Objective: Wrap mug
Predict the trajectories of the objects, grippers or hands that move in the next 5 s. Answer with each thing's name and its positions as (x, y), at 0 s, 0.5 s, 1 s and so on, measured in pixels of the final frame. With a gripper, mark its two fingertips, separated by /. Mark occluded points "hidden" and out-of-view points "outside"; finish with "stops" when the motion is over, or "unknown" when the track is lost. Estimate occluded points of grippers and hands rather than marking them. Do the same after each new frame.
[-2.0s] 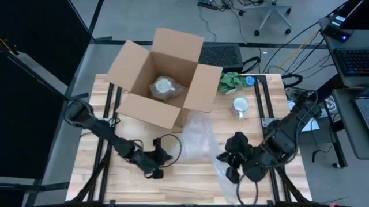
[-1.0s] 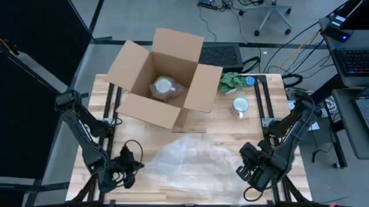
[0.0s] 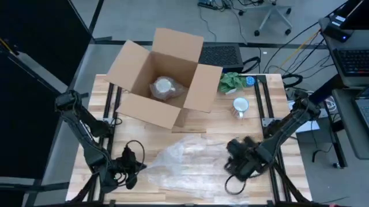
bubble wrap sheet: (198, 169) (198, 169) (198, 169) (199, 169) (199, 169) (198, 168) (192, 165) (189, 164) (190, 164) (191, 164) (194, 164)
left gripper: (146, 166)/(146, 167) (146, 166)/(145, 168) (140, 162)/(141, 171) (161, 174)/(158, 183) (165, 169)/(161, 178) (165, 161)/(161, 168) (150, 144)/(148, 149) (144, 143)/(142, 148) (147, 150)/(146, 158) (151, 156)/(152, 165) (153, 156)/(154, 164)
right gripper: (229, 159)/(224, 167) (202, 164)/(199, 169) (198, 166)/(197, 168) (196, 166)/(195, 168) (196, 166)/(195, 168) (196, 166)/(196, 168) (197, 167)/(196, 169) (197, 167)/(196, 169) (203, 167)/(201, 171) (211, 166)/(208, 173) (219, 164)/(216, 171)

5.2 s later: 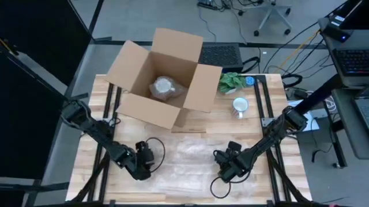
white mug: (240, 107) (240, 107) (240, 107) (240, 107) (240, 107) (238, 110) (236, 116) hidden hidden (198, 157) (198, 157)
left gripper: (153, 156)/(155, 163) (154, 152)/(155, 159) (156, 149)/(157, 157) stops
right gripper: (222, 163)/(219, 171) (227, 147)/(223, 156) (239, 114)/(235, 122) (241, 103)/(237, 111) (240, 105)/(237, 111) (237, 111)/(235, 114) (224, 128)/(223, 132) (201, 160)/(201, 163) (198, 160)/(198, 163) stops

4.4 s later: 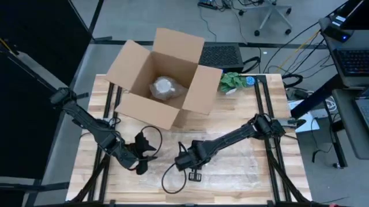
bubble wrap sheet: (199, 160) (199, 160) (199, 160) (199, 160) (199, 160) (199, 160) (199, 160) (199, 160) (199, 160) (190, 159) (183, 159)
right gripper: (196, 160)/(196, 163) (197, 158)/(197, 165) (197, 157)/(197, 166) (215, 157)/(213, 166) (232, 157)/(229, 165) (247, 158)/(242, 165) (249, 159)/(245, 166) (248, 160)/(244, 167) (241, 162)/(240, 165) (217, 157)/(217, 158) (201, 156)/(201, 157)

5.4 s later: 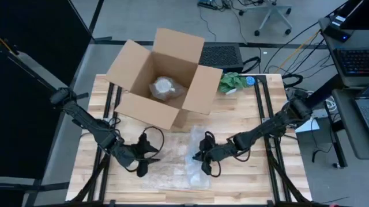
left gripper: (159, 151)/(161, 160) (184, 152)/(184, 161) (192, 151)/(193, 160) stops
right gripper: (192, 158)/(192, 159) (191, 158)/(191, 159) (193, 158)/(193, 159) (195, 155)/(195, 158) (198, 153)/(198, 157) (198, 153)/(198, 157) (196, 154)/(196, 159) (194, 155)/(194, 160) (197, 152)/(197, 158) (201, 150)/(201, 158) (203, 156)/(202, 164)

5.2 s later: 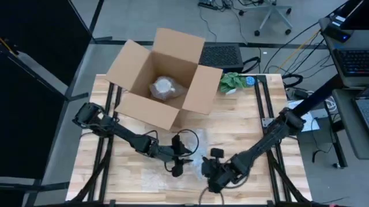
bubble wrap sheet: (179, 159) (178, 159) (178, 159) (178, 159) (178, 159) (178, 159) (178, 160) (177, 161) (176, 162) (175, 164) (175, 166)
left gripper: (192, 152)/(193, 160) (192, 152)/(193, 160) (193, 151)/(194, 159) (197, 145)/(198, 154) (198, 146)/(199, 154) (198, 146)/(199, 154) (195, 146)/(197, 154) (187, 149)/(188, 157) (183, 146)/(184, 155) (185, 138)/(185, 147) (184, 140)/(186, 151)
right gripper: (204, 159)/(202, 166) (196, 155)/(195, 158) (196, 154)/(195, 157) (196, 154)/(195, 157) (200, 154)/(199, 160) (200, 159)/(197, 166) (198, 153)/(196, 158) (195, 149)/(194, 153) stops

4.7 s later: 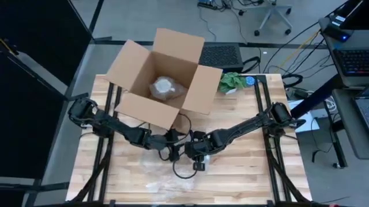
left gripper: (186, 135)/(185, 144) (185, 142)/(187, 153) (189, 144)/(190, 155) (188, 145)/(190, 155) (188, 145)/(190, 156) (188, 145)/(190, 156) (186, 144)/(188, 155) (187, 147)/(190, 157) (189, 148)/(191, 158) stops
right gripper: (193, 152)/(193, 155) (193, 147)/(193, 154) (196, 142)/(195, 150) (205, 138)/(204, 146) (199, 142)/(198, 149) (193, 147)/(192, 152) (190, 149)/(190, 153) (190, 149)/(190, 153) (192, 148)/(192, 153) (194, 145)/(193, 152) (194, 141)/(193, 149)

